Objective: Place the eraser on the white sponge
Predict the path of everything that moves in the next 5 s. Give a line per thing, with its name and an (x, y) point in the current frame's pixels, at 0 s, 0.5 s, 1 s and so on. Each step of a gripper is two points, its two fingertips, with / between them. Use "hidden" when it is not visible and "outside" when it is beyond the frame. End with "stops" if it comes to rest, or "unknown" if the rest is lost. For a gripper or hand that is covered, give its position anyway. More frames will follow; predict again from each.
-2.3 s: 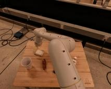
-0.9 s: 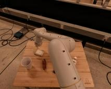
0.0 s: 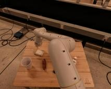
robot's right gripper: (34, 54)/(40, 48) (37, 53)/(43, 47) (39, 58)/(46, 50) (44, 64)/(52, 57) (50, 66)/(58, 60) (52, 70)/(61, 64) (53, 70)/(62, 65) (54, 70)/(63, 66) (53, 70)/(62, 66) (53, 70)/(62, 65) (52, 71)/(61, 66)

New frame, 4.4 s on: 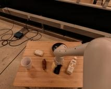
black eraser: (58, 68) (58, 68) (58, 68) (57, 68) (55, 66) (53, 63) (50, 58) (46, 53) (43, 51) (40, 51) (38, 51)
robot's right gripper: (53, 70)/(62, 65) (52, 70)/(61, 66) (53, 71)/(60, 67) (56, 69)/(57, 68) (55, 67)/(56, 67) (53, 63)/(53, 63) (50, 57)/(50, 56) (46, 53)/(46, 52) (42, 51)/(42, 51) (39, 51)/(40, 50) (37, 53)/(39, 50)

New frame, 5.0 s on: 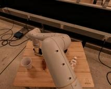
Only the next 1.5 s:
robot's right gripper: (37, 53)/(39, 50) (36, 55)/(39, 47) (36, 55)/(39, 47) (35, 54)/(39, 46)

